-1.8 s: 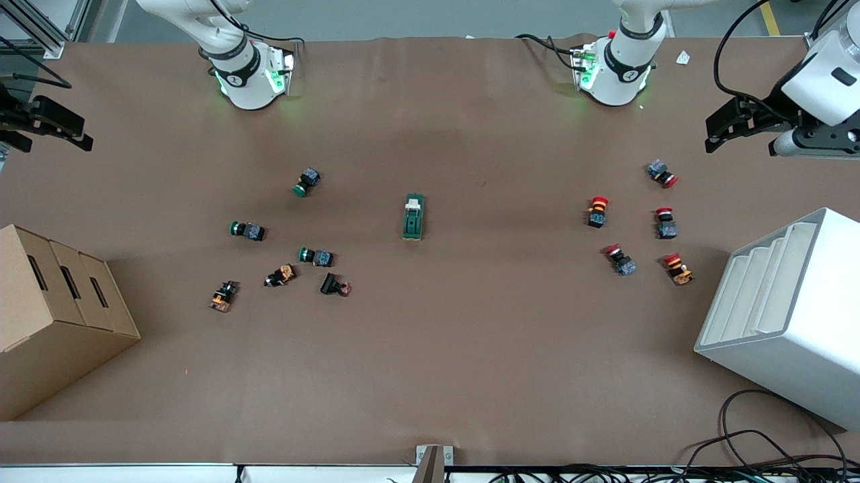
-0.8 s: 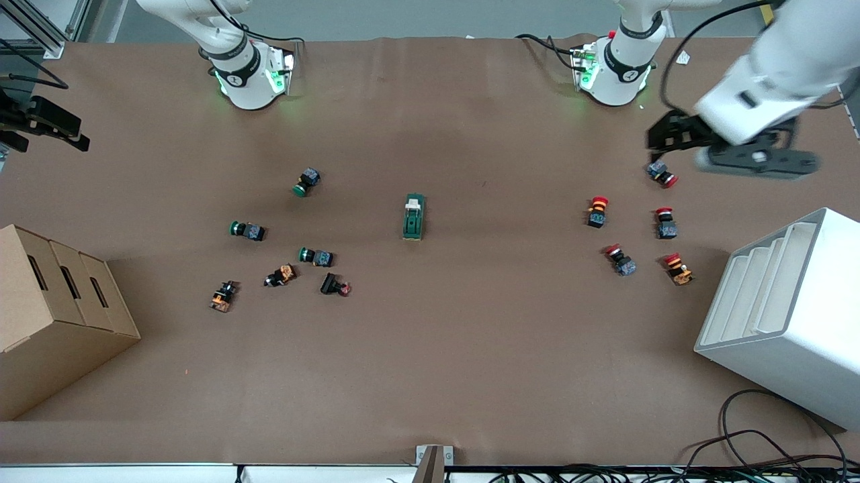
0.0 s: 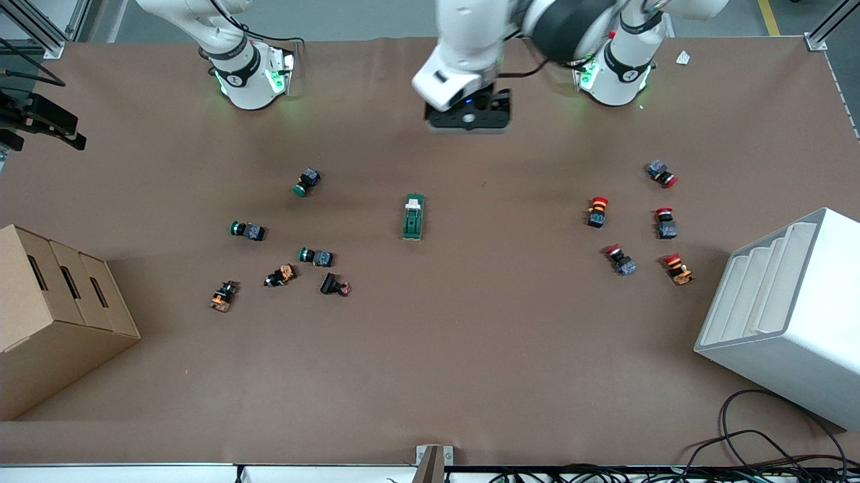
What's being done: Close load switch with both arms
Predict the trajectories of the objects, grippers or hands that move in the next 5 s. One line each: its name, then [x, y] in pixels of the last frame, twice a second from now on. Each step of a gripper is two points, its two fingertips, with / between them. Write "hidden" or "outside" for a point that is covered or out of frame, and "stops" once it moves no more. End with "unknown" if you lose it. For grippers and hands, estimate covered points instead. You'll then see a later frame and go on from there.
robot's left gripper: [445, 127]/[491, 128] [400, 147]/[440, 140] [390, 172]/[424, 162] [404, 185]/[435, 179] [399, 192]/[431, 190] [401, 209]/[433, 210] stops
robot's right gripper: [24, 146]/[83, 145] [19, 147]/[77, 147] [45, 195]/[97, 196] [98, 215]/[142, 224] [215, 217]/[252, 237] [317, 213]/[348, 237] [377, 209]/[401, 235] [394, 203]/[416, 227] [402, 202]/[424, 224] [410, 196]/[432, 216] [410, 200]/[432, 221]

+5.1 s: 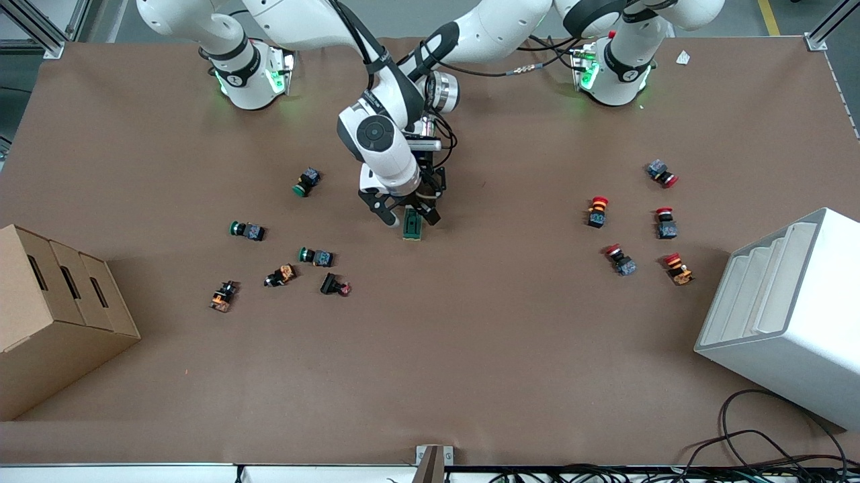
white load switch lever: [413, 207] hidden hidden hidden hidden [411, 233] stops
robot's left gripper: [401, 207]/[434, 208] [401, 207]/[434, 208] [401, 207]/[434, 208] [401, 207]/[434, 208] [401, 207]/[434, 208] [401, 207]/[434, 208] [401, 207]/[433, 207] [399, 207]/[430, 202] [376, 194]/[411, 186] [427, 203]/[473, 196] [568, 229]/[623, 224]
robot's right gripper: [410, 201]/[432, 222] [408, 209]/[430, 232] [408, 219]/[429, 242] [409, 233]/[429, 257] [408, 236]/[428, 260] [383, 246]/[406, 269] [269, 254]/[304, 270] [141, 246]/[186, 250] [77, 234]/[125, 240] [61, 231]/[111, 238] [70, 223]/[121, 228]

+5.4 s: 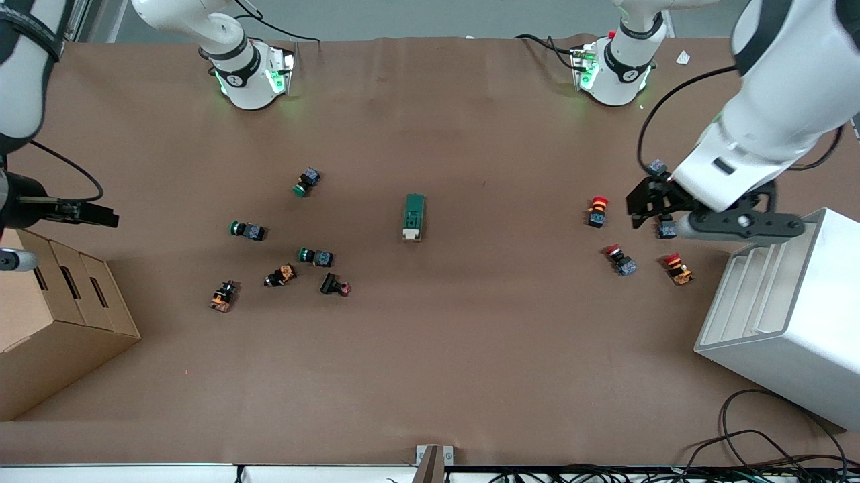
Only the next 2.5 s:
robot's left gripper: [639, 223]/[698, 226] [728, 179]/[793, 188] [722, 144]/[782, 153] [715, 135]/[775, 141] [714, 136]/[775, 142] [717, 140]/[778, 148]
robot's right gripper: [63, 216]/[114, 221] [62, 200]/[113, 204] [59, 172]/[111, 174] [54, 151]/[106, 153] [45, 132]/[100, 133] [40, 129]/[95, 131]

